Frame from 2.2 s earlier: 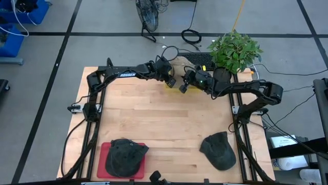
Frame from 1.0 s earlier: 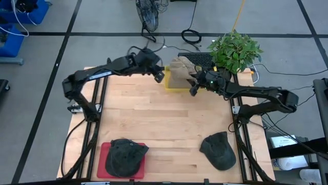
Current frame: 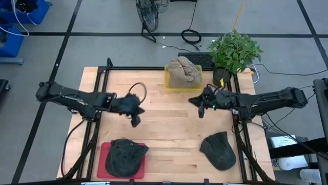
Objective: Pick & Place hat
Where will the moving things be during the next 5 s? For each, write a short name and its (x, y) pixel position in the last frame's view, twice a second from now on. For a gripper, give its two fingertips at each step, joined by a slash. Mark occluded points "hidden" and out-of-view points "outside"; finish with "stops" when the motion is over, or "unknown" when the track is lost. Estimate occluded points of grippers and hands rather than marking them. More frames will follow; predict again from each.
dark baseball cap: (219, 151) (219, 151) (219, 151) (219, 151) (219, 151) (217, 152) (204, 141) (192, 130) (184, 128) (182, 130) (182, 131)
robot's left gripper: (146, 110)/(146, 110) (147, 125)/(147, 125) (154, 124)/(154, 124) (154, 121)/(154, 121) (154, 119)/(154, 119) (153, 121)/(153, 121) (153, 121)/(154, 122) (160, 117)/(161, 124) (162, 109)/(164, 118) (166, 111)/(167, 120) (164, 122)/(164, 123)
robot's right gripper: (188, 99)/(188, 99) (185, 124)/(185, 124) (219, 127)/(219, 126) (223, 133)/(225, 126) (220, 142)/(221, 135) (213, 142)/(213, 142) (193, 130)/(193, 130) (188, 120)/(188, 120) (186, 122)/(186, 122) (181, 124)/(181, 124) (181, 126)/(181, 126)

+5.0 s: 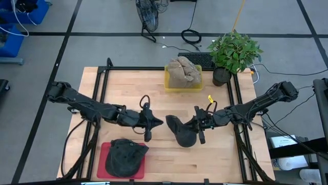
dark baseball cap: (182, 131) (183, 136) (167, 149) (146, 159) (127, 164) (123, 160) (125, 159) stops
robot's left gripper: (164, 122)/(164, 123) (149, 123)/(149, 123) (136, 126)/(136, 126) (127, 125)/(127, 125) (124, 123)/(124, 123) (125, 125)/(125, 126) (126, 133)/(126, 133) (126, 139)/(126, 139) (126, 138)/(126, 139) (139, 129)/(139, 129) (148, 104)/(148, 104)
robot's right gripper: (181, 126)/(181, 126) (184, 133)/(184, 133) (166, 147)/(166, 147) (144, 167)/(144, 167) (125, 165)/(125, 165) (123, 159)/(123, 159) (133, 164)/(133, 164) (132, 163)/(133, 159) (147, 146)/(149, 136) (182, 120)/(182, 120) (190, 105)/(190, 105)

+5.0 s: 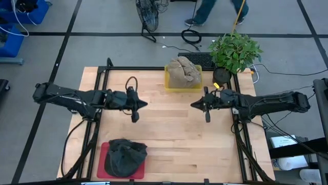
robot's left gripper: (148, 104)/(148, 104) (136, 102)/(136, 102) (131, 111)/(131, 111) (127, 109)/(127, 109) stops
robot's right gripper: (190, 105)/(190, 105) (191, 103)/(191, 103) (192, 97)/(192, 97) (192, 94)/(192, 94) (192, 94)/(192, 94) (192, 97)/(192, 97) (195, 106)/(195, 106) (202, 110)/(202, 110) (205, 111)/(205, 111) stops

